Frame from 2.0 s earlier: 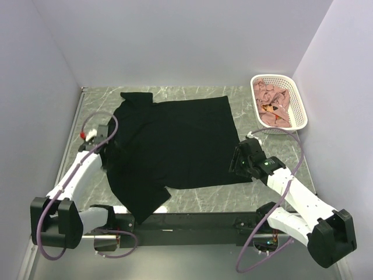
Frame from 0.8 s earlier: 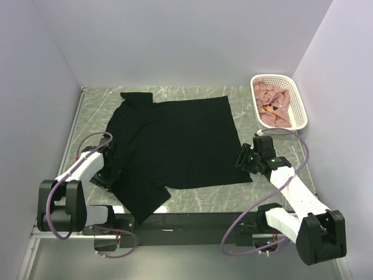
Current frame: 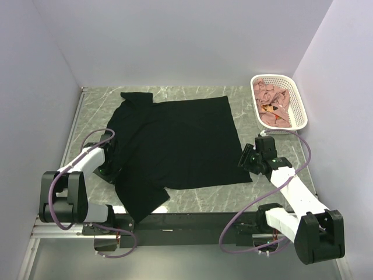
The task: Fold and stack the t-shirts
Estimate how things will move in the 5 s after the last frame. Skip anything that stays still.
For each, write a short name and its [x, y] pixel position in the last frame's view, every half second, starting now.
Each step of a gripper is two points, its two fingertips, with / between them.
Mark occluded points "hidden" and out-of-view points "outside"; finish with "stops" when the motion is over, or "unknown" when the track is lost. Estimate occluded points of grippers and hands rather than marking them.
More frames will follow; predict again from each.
black t-shirt: [172, 148] [172, 148] [172, 148] [172, 148] [171, 146] [169, 139] [168, 136] stops
robot's left gripper: [115, 184]/[115, 184] [112, 178]/[112, 178] [114, 177]/[114, 177] [112, 178]/[112, 178] [109, 176]/[109, 176] [109, 165]/[109, 165] [110, 158]/[110, 158] [110, 155]/[110, 155] [105, 155]/[110, 150] [95, 155]/[108, 141] [116, 179]/[128, 169]
robot's right gripper: [237, 164]/[245, 167] [245, 173]/[252, 178] [247, 179]/[253, 184] [249, 181]/[249, 181] [253, 174]/[253, 174] [251, 155]/[251, 155] [246, 143]/[246, 143] [242, 144]/[242, 144] [239, 139]/[241, 141] [227, 132]/[236, 136] [222, 155]/[232, 158]

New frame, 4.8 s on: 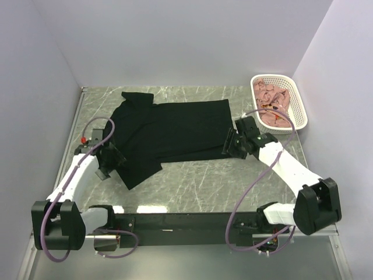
robot's left gripper: [111, 176]/[123, 165] [122, 183]/[133, 176] [130, 181]/[130, 181] [132, 144]/[132, 144] [136, 125]/[136, 125] [129, 126]/[139, 122] [95, 142]/[107, 130] [99, 176]/[108, 159] [103, 171]/[110, 158] [104, 165]/[106, 162] [105, 165]/[105, 165]
robot's right gripper: [222, 152]/[231, 155] [222, 158]/[232, 162] [221, 159]/[231, 162] [221, 159]/[231, 162] [222, 160]/[232, 163] [223, 159]/[233, 162] [228, 148]/[238, 155] [233, 152]/[240, 162] [234, 149]/[238, 157] [239, 156]/[239, 157] [241, 158]/[241, 158]

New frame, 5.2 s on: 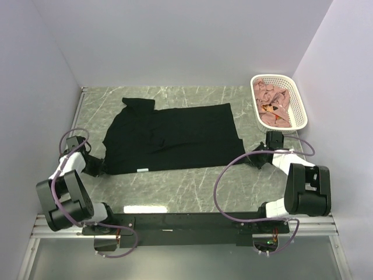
robot's left gripper: [105, 171]/[105, 171] [101, 177]/[104, 169] [97, 159]/[101, 151] [116, 168]/[119, 164] [114, 170]/[116, 165] [114, 170]/[117, 165] [109, 162]/[113, 155] [121, 159]/[125, 154] [123, 168]/[126, 163] [118, 175]/[122, 169] [124, 169]/[129, 163]
robot's right gripper: [244, 161]/[244, 161] [249, 160]/[255, 167] [215, 140]/[222, 143] [160, 149]/[164, 149] [154, 153]/[157, 153] [165, 139]/[169, 141] [176, 141]/[180, 141] [190, 161]/[193, 162] [196, 165]/[201, 166] [207, 173]/[213, 173] [177, 171]/[181, 171]

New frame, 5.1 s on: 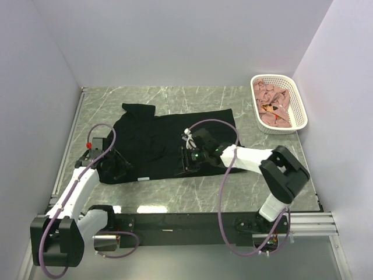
robot's left gripper: [125, 172]/[131, 166] [118, 154]/[128, 146] [119, 152]/[128, 145] [118, 165]/[127, 158] [111, 145]/[123, 138] [110, 131]/[120, 127] [114, 131]/[120, 129] [118, 127]/[119, 127] stops
robot's right gripper: [174, 173]/[178, 173] [188, 160]/[194, 160] [207, 158]/[214, 157] [211, 169]/[218, 169] [213, 160]/[220, 160] [212, 149]/[220, 149] [213, 145]/[220, 146] [224, 122]/[231, 124] [228, 113]/[234, 115] [228, 115]/[234, 117] [230, 116]/[235, 117]

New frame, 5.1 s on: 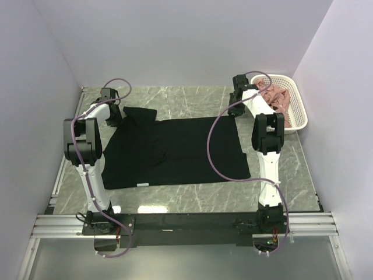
black t-shirt: [173, 152] [173, 152] [173, 152] [173, 151] [173, 152] [173, 155] [174, 158] [174, 161] stops
robot's left gripper: [119, 126]/[120, 126] [119, 126]/[120, 126] [119, 127]/[120, 126] [118, 127]/[119, 127] [114, 127]/[115, 127] [112, 130]/[113, 130] [111, 136]/[112, 136] [112, 148]/[112, 148] [113, 154]/[114, 153] [103, 145]/[119, 137] [119, 132]/[131, 128]
robot's right gripper: [230, 116]/[234, 117] [232, 116]/[232, 116] [233, 116]/[233, 116] [237, 113]/[237, 113] [240, 118]/[240, 118] [244, 124]/[244, 124] [244, 131]/[244, 131] [244, 143]/[244, 143] [243, 144]/[243, 144] [238, 139]/[245, 141] [221, 158]/[231, 159]

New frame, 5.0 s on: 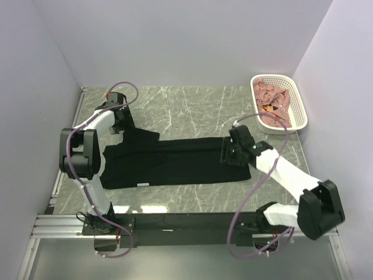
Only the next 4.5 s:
robot's left gripper: [120, 132]/[131, 128] [124, 130]/[132, 128] [130, 130]/[130, 130] [127, 142]/[127, 142] [136, 170]/[137, 170] [132, 181]/[141, 176] [128, 175]/[137, 168] [139, 180]/[143, 177] [137, 179]/[139, 177] [129, 179]/[137, 171]
robot's right gripper: [220, 160]/[230, 161] [218, 176]/[228, 177] [217, 175]/[227, 176] [219, 174]/[229, 175] [218, 175]/[228, 175] [215, 176]/[225, 177] [192, 164]/[200, 163] [165, 166]/[171, 166] [163, 171]/[163, 171] [157, 172]/[157, 172]

